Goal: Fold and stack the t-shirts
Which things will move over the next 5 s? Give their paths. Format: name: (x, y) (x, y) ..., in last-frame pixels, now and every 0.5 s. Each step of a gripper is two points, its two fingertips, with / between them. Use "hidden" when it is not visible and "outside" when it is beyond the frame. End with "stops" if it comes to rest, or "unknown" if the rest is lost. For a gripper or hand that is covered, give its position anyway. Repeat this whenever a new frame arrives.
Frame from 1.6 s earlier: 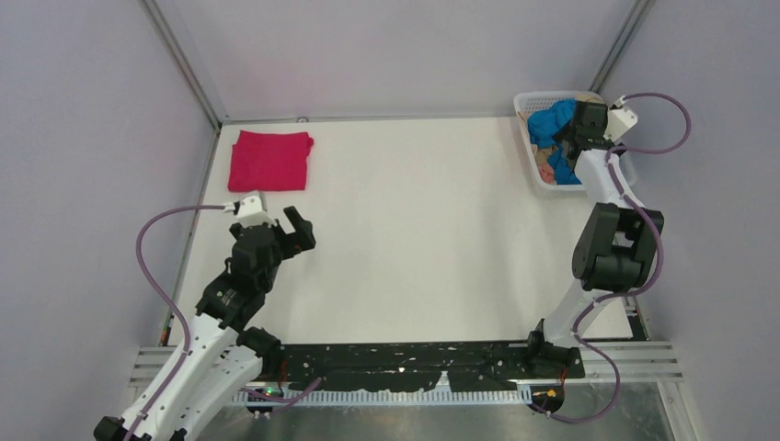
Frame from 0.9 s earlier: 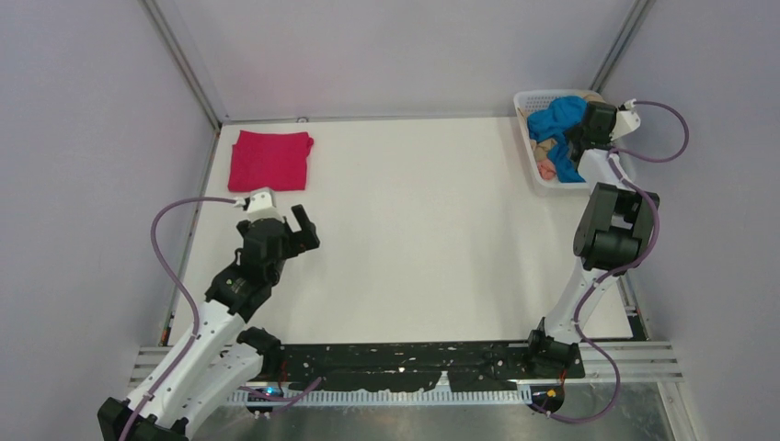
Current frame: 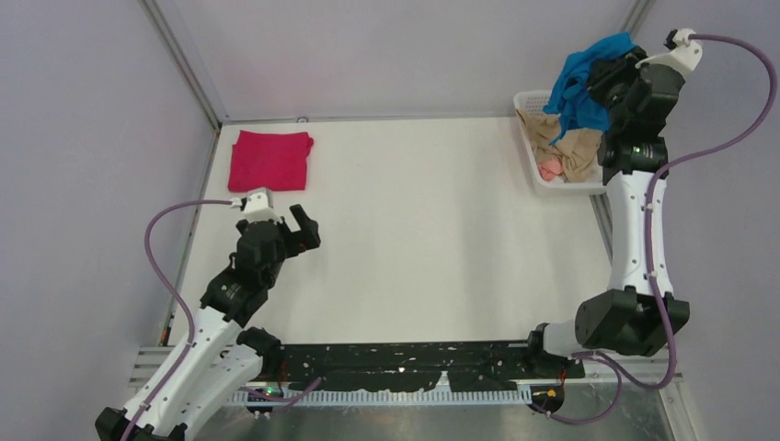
blue t-shirt: (590, 83) (420, 123) (413, 211) (411, 242) (411, 242) (405, 244) (395, 245) stops
robot's left gripper: (278, 231)/(314, 221) (277, 235)/(310, 223) (281, 244)/(314, 231) (316, 263)/(348, 253) (335, 255)/(363, 246) (353, 253)/(354, 252) (330, 251)/(331, 250) (301, 250)/(302, 249) stops
robot's right gripper: (593, 62)/(601, 67) (450, 109)/(457, 107) (441, 220)/(475, 225) (468, 233)/(502, 241) (463, 256)/(495, 262) (464, 259)/(496, 266) (461, 265)/(494, 269) (454, 260)/(486, 264) (437, 240)/(468, 241) (401, 199)/(424, 200) (409, 207)/(429, 207)

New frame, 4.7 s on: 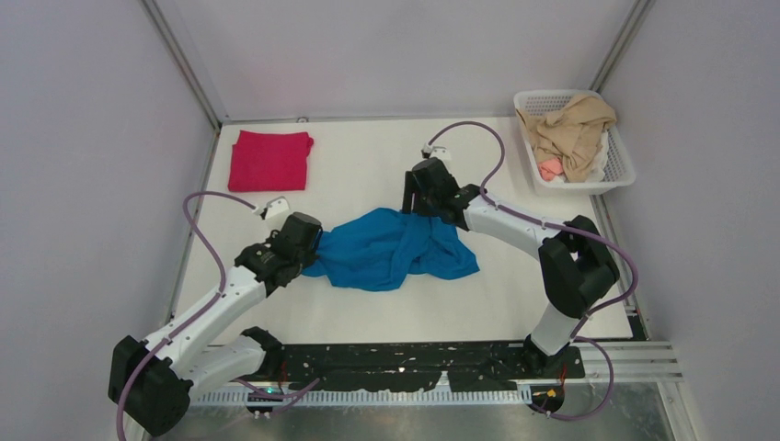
blue t-shirt: (390, 249) (390, 248) (393, 241) (405, 211) (416, 191) (393, 169) (397, 84) (401, 187) (414, 210) (424, 231) (427, 233)
robot's left gripper: (304, 252)/(305, 252) (304, 253)/(305, 252) (301, 242)/(302, 241) (241, 148)/(242, 148) (243, 126)/(244, 126) (287, 41)/(288, 41) (256, 40)/(258, 40) (327, 223)/(328, 223) (351, 281)/(353, 280) (326, 310)/(354, 306) (337, 224)/(374, 221)
robot's right gripper: (405, 204)/(428, 205) (412, 210)/(427, 210) (427, 195)/(428, 195) (492, 101)/(494, 101) (530, 89)/(532, 88) (488, 54)/(490, 54) (529, 25)/(531, 25) (486, 193)/(487, 193) (511, 240)/(512, 240) (523, 257)/(543, 262) (489, 244)/(523, 255)

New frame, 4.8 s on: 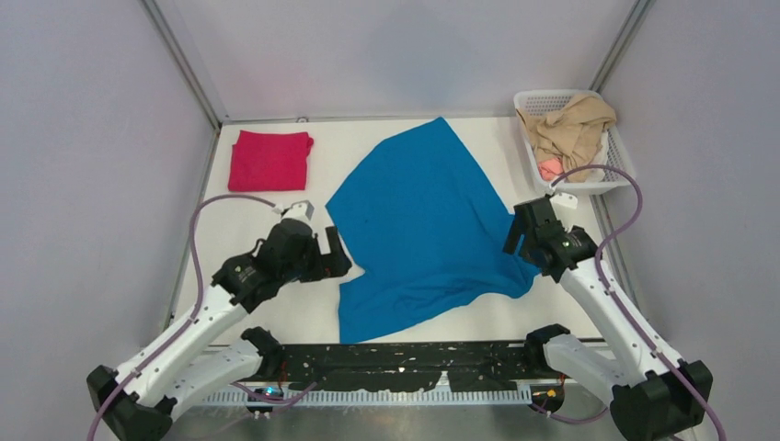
blue t-shirt: (425, 233) (430, 233) (431, 230) (409, 225) (405, 225) (408, 231) (413, 238) (417, 245) (419, 249) (419, 250) (421, 236)
robot's left gripper: (315, 268)/(351, 263) (359, 196)/(393, 196) (357, 229)/(389, 228) (380, 276)/(410, 277) (357, 266)/(390, 268) (347, 267)/(379, 263) (345, 269)/(377, 264) (333, 284)/(366, 279) (324, 245)/(359, 239) (328, 213)/(361, 206) (339, 207)/(369, 198)
robot's right gripper: (516, 247)/(554, 259) (470, 259)/(501, 270) (465, 232)/(496, 241) (429, 185)/(458, 186) (436, 183)/(469, 179) (427, 271)/(458, 269) (439, 274)/(469, 279) (470, 300)/(502, 314) (468, 220)/(501, 232) (456, 197)/(485, 209) (458, 179)/(484, 194)

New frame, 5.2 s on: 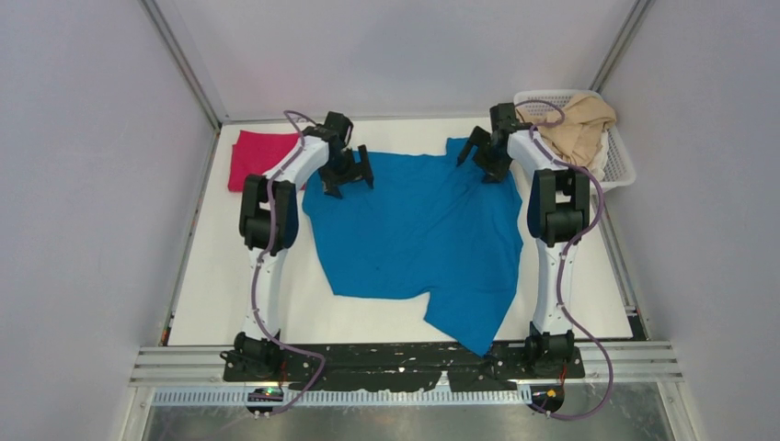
robot's left gripper: (343, 197)/(372, 187) (341, 199)/(369, 187) (337, 188)/(367, 177) (306, 265)/(337, 251) (332, 276)/(337, 274) (335, 281)/(336, 281) (325, 288)/(326, 287) (361, 229)/(362, 229) (389, 212)/(402, 214) (346, 225)/(374, 224) (349, 220)/(372, 212)
robot's right gripper: (459, 166)/(483, 181) (470, 174)/(496, 189) (468, 165)/(497, 175) (450, 235)/(483, 237) (451, 291)/(484, 295) (465, 309)/(500, 315) (470, 312)/(504, 318) (474, 285)/(510, 290) (473, 278)/(508, 283) (464, 275)/(498, 279) (458, 278)/(491, 282)

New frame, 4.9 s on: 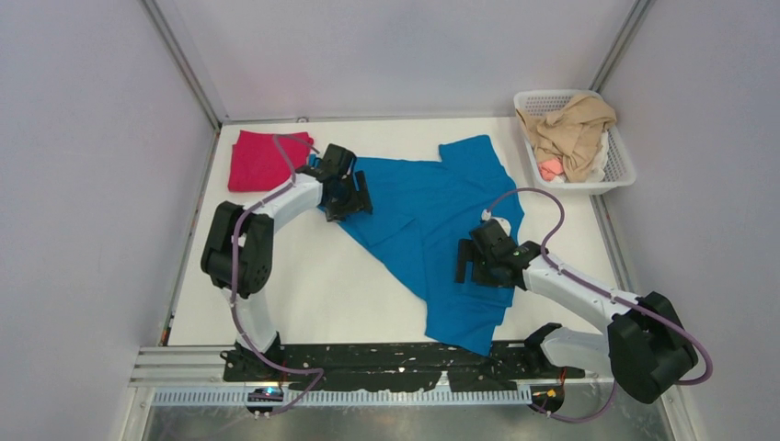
blue t-shirt: (435, 228) (435, 228) (435, 228) (435, 228) (435, 228) (435, 228) (435, 228) (435, 228) (434, 228) (424, 233) (413, 241)
robot's left gripper: (347, 219)/(370, 211) (359, 236)/(378, 229) (357, 241)/(377, 235) (364, 238)/(384, 234) (366, 242)/(384, 238) (371, 243)/(383, 240) (377, 237)/(382, 236) (374, 239)/(375, 239) (365, 238)/(366, 238) (317, 274)/(318, 274) (278, 304)/(279, 303)

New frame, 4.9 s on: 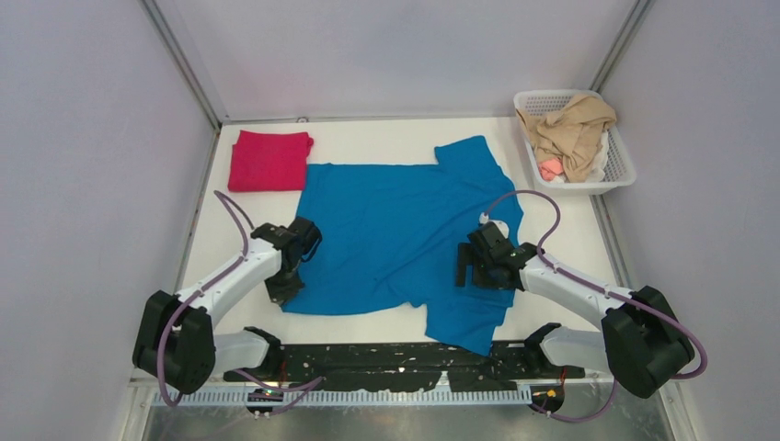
robot's left gripper: (280, 303)/(281, 302) (255, 300)/(292, 287) (303, 230)/(336, 218) (321, 216)/(352, 204) (331, 204)/(361, 191) (319, 198)/(350, 184) (267, 322)/(299, 301) (279, 318)/(295, 305) (293, 305)/(294, 304) stops
robot's right gripper: (460, 282)/(493, 284) (463, 281)/(497, 281) (462, 227)/(493, 236) (476, 219)/(504, 233) (483, 208)/(511, 222) (479, 206)/(511, 215) (458, 307)/(492, 298) (463, 321)/(498, 310) (467, 329)/(502, 317) (469, 342)/(487, 336) (476, 332)/(478, 331)

